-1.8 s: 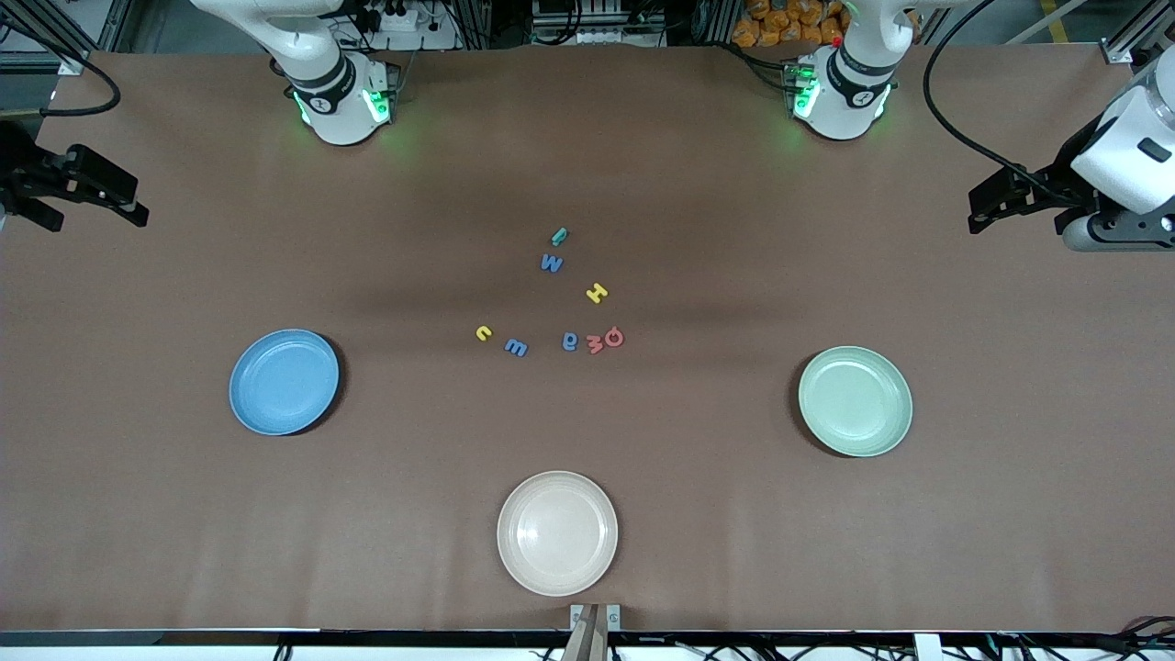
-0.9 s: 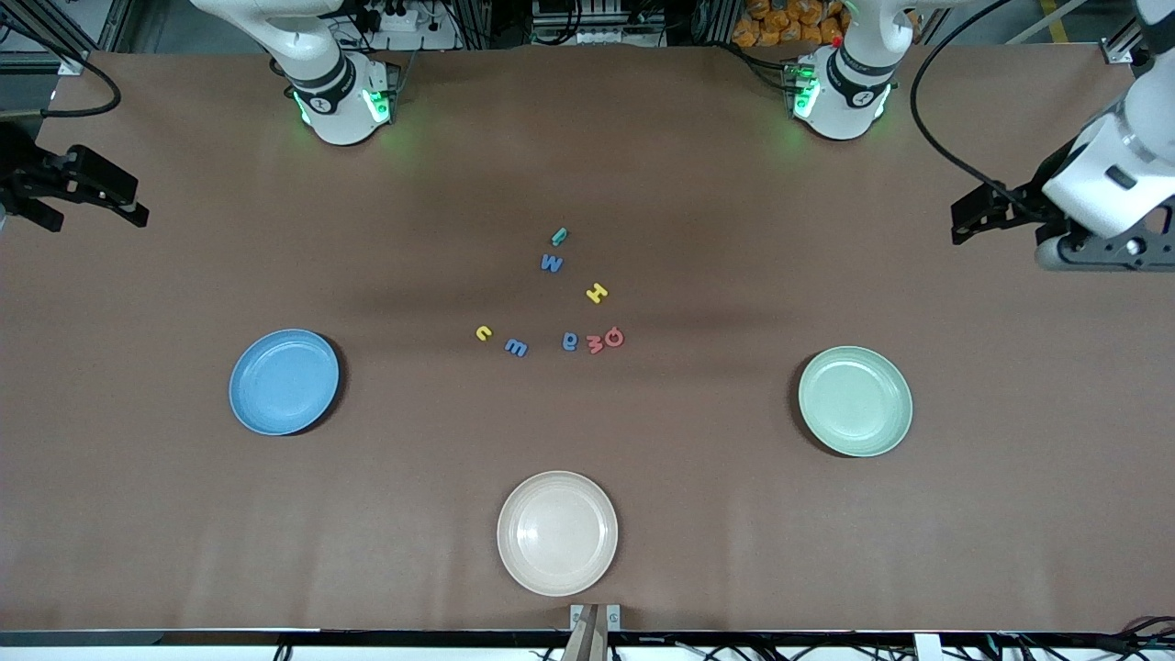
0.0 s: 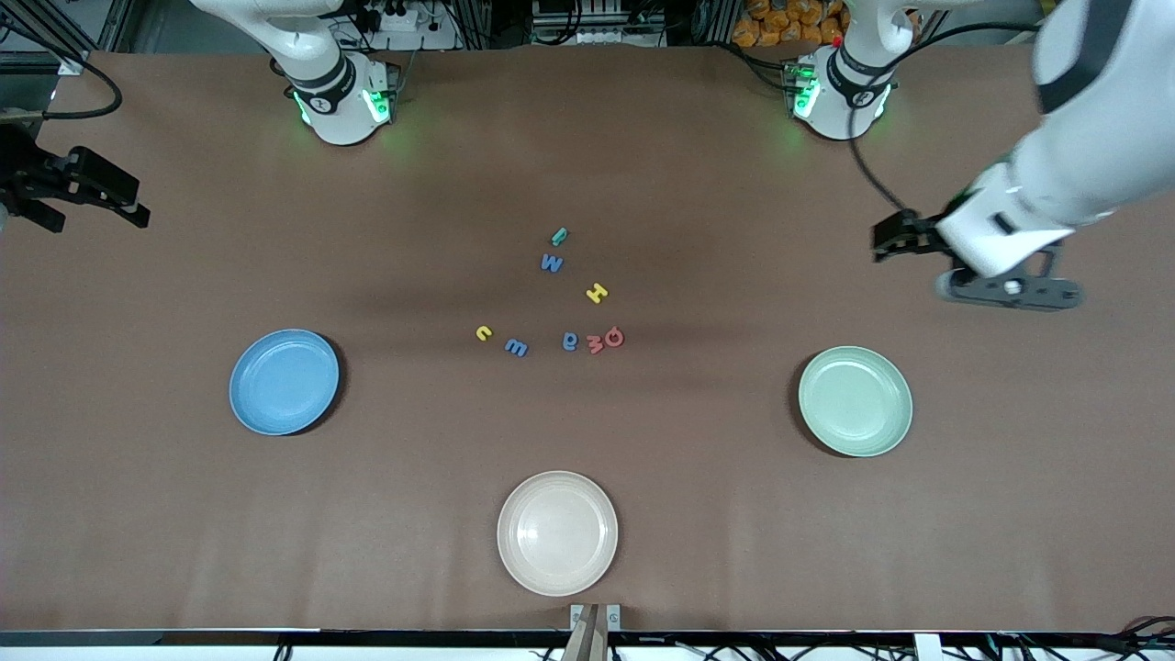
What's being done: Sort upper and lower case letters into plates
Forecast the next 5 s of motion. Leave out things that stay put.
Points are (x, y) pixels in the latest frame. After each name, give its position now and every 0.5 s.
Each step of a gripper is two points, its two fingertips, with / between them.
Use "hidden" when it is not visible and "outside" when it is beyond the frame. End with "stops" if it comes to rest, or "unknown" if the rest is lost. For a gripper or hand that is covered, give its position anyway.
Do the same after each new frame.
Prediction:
robot's left gripper: (880, 257)/(950, 264) (784, 266)/(852, 269) (681, 290)/(742, 295) (620, 309)/(674, 314) (617, 319)/(668, 323) (600, 299)/(650, 301) (587, 299)/(631, 286) (585, 300)/(624, 277) (581, 307)/(617, 282) (582, 306)/(609, 286) (587, 303)/(601, 293)
robot's right gripper: (71, 228)/(148, 223) (77, 229)/(153, 224) (109, 251)/(182, 249) (219, 286)/(285, 298) (282, 313)/(335, 339) (358, 319)/(397, 352) (414, 327)/(445, 362) (451, 320)/(481, 353) (464, 318)/(493, 350) stops

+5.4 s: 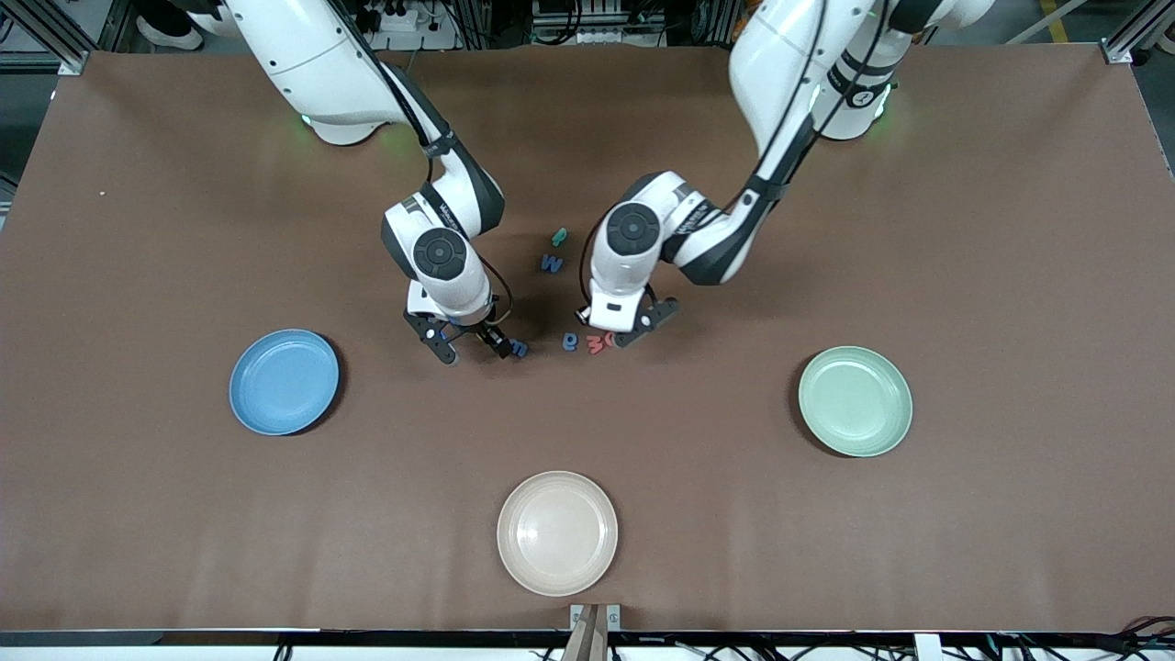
robot's left gripper: (597, 318)/(610, 309) (704, 368)/(720, 361) (804, 397)/(822, 394) (857, 402)/(878, 402) (815, 399)/(865, 400) (751, 388)/(800, 380) (674, 353)/(722, 340) (646, 341)/(687, 314) (617, 339)/(649, 306) (603, 346)/(634, 313) (602, 347)/(635, 316)
robot's right gripper: (471, 317)/(500, 349) (470, 316)/(499, 348) (465, 315)/(494, 346) (465, 316)/(495, 347) (466, 316)/(493, 345) (477, 326)/(486, 335) (463, 337)/(472, 345) (361, 360)/(372, 369) (259, 367)/(271, 375) (231, 365)/(261, 385) (226, 341)/(269, 369)

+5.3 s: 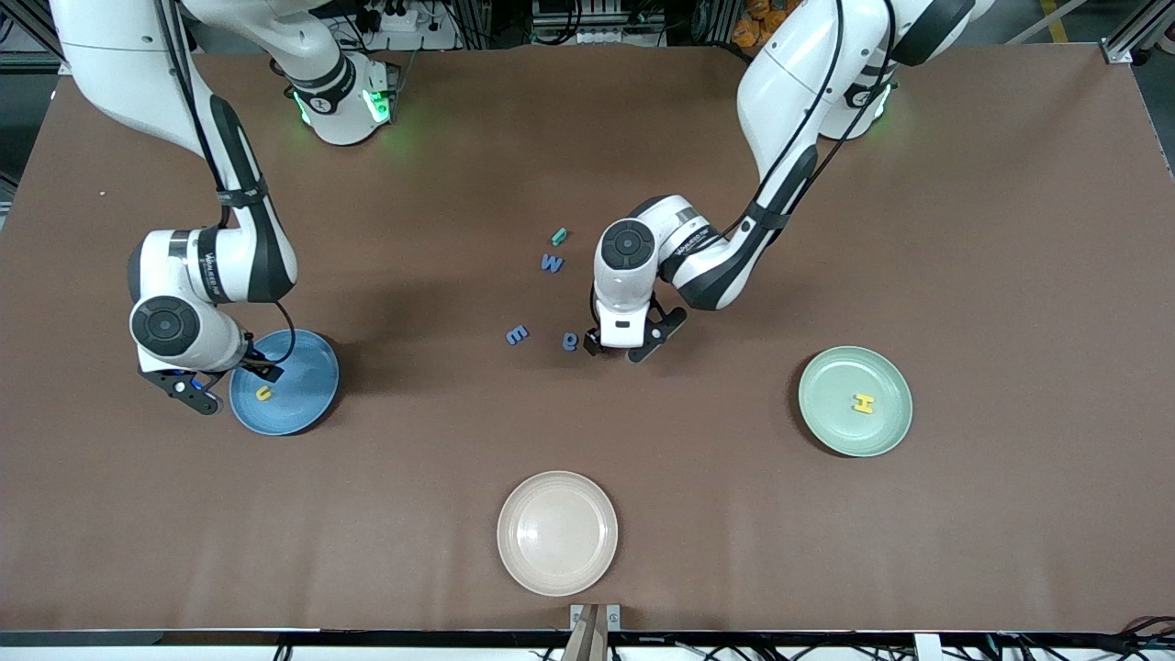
robot's left gripper: (601, 348)/(633, 318) (603, 356)/(636, 326) (605, 359)/(638, 329) (607, 359)/(639, 330) (607, 357)/(637, 330) (603, 352)/(632, 327) (608, 347)/(622, 335) (611, 350)/(625, 339) (688, 392)/(706, 382) (802, 414)/(822, 410) (835, 413)/(855, 410)
robot's right gripper: (226, 340)/(269, 368) (226, 340)/(269, 368) (227, 338)/(270, 367) (228, 338)/(272, 366) (229, 338)/(272, 366) (227, 339)/(270, 368) (227, 341)/(271, 370) (249, 345)/(291, 376) (304, 364)/(344, 394) (431, 365)/(482, 379) (541, 346)/(589, 342)

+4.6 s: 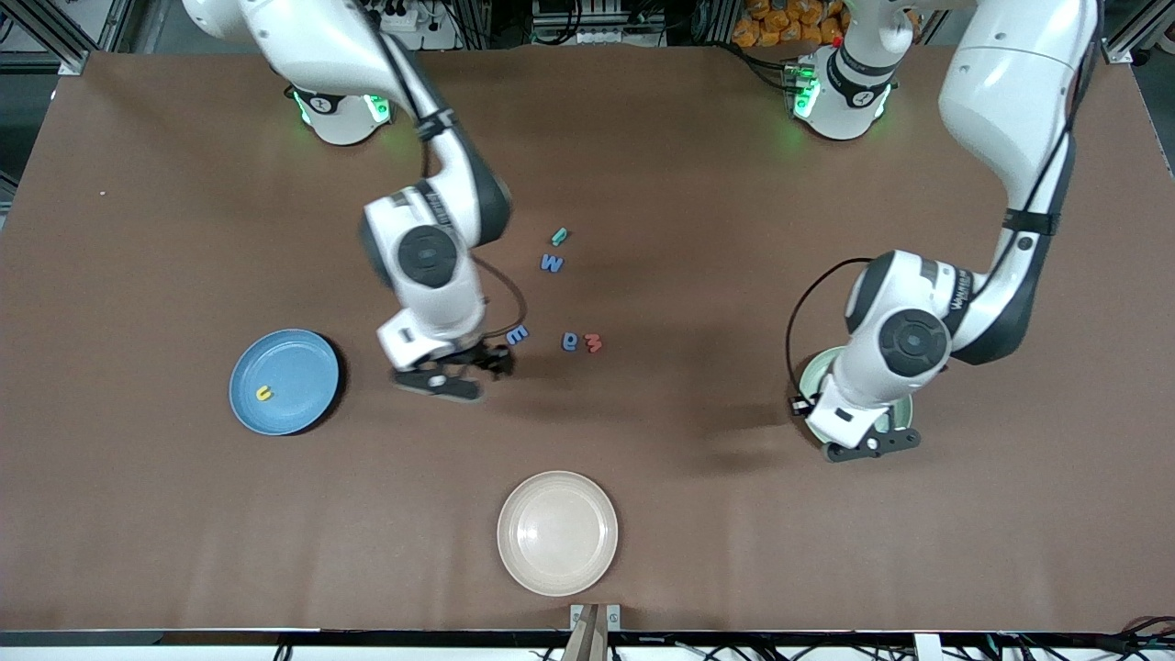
robot's left gripper: (809, 415)/(829, 410) (837, 412)/(857, 409) (830, 412)/(879, 408) (821, 414)/(874, 411) (828, 410)/(883, 408) (828, 392)/(888, 391) (822, 387)/(881, 386) (821, 385)/(880, 385) (820, 385)/(879, 385) (820, 385)/(879, 384) (778, 374)/(836, 374)
robot's right gripper: (445, 363)/(496, 374) (547, 347)/(595, 342) (569, 348)/(614, 340) (579, 353)/(626, 345) (579, 351)/(625, 345) (575, 348)/(620, 338) (579, 346)/(623, 334) (577, 346)/(620, 332) (584, 345)/(613, 336) (586, 346)/(599, 342) (500, 383)/(515, 382)

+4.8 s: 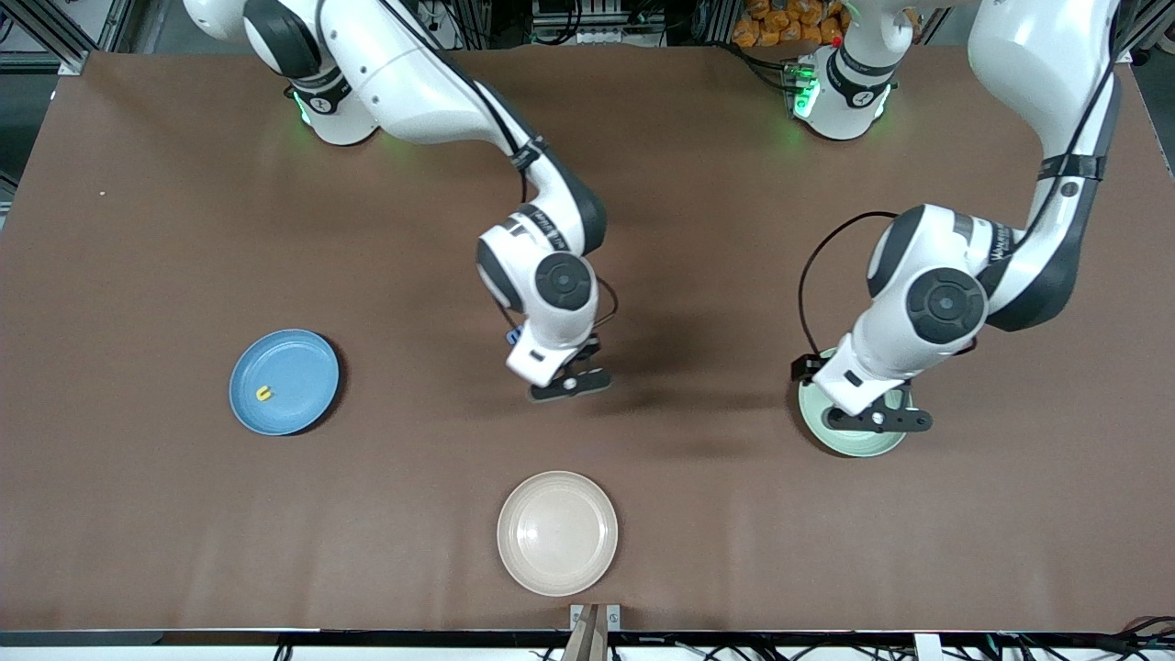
robot's left gripper: (806, 381)/(865, 382) (687, 337)/(744, 338) (569, 268)/(618, 277) (527, 247)/(572, 261) (532, 252)/(574, 265) (537, 251)/(578, 263) (532, 255)/(573, 267) (533, 258)/(572, 270) (537, 263)/(563, 271) (547, 271)/(565, 276) (594, 311)/(616, 313)
robot's right gripper: (548, 366)/(562, 364) (379, 410)/(394, 413) (291, 398)/(306, 404) (261, 374)/(294, 388) (242, 371)/(294, 390) (244, 369)/(294, 386) (246, 364)/(296, 380) (247, 364)/(296, 380) (248, 364)/(297, 380) (257, 367)/(306, 384) (284, 373)/(331, 392)

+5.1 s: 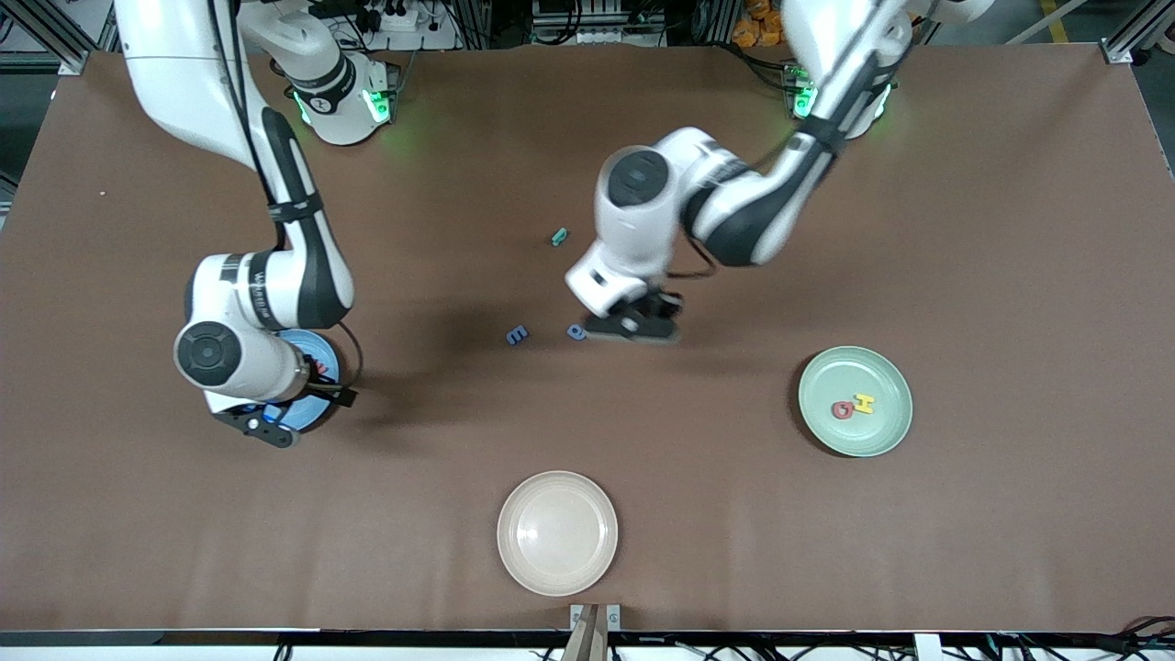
robot's left gripper: (621, 327)/(644, 329) (759, 387)/(783, 388) (846, 404)/(869, 405) (848, 404)/(880, 405) (837, 401)/(892, 406) (820, 365)/(879, 375) (816, 351)/(878, 363) (816, 345)/(882, 359) (792, 325)/(858, 339) (756, 309)/(821, 321) (686, 267)/(749, 279)
robot's right gripper: (301, 373)/(347, 394) (421, 362)/(464, 385) (506, 339)/(545, 368) (555, 331)/(593, 357) (559, 321)/(597, 346) (560, 317)/(598, 341) (562, 315)/(600, 338) (561, 316)/(599, 338) (573, 324)/(588, 333) (549, 346)/(563, 356) (449, 372)/(465, 383)

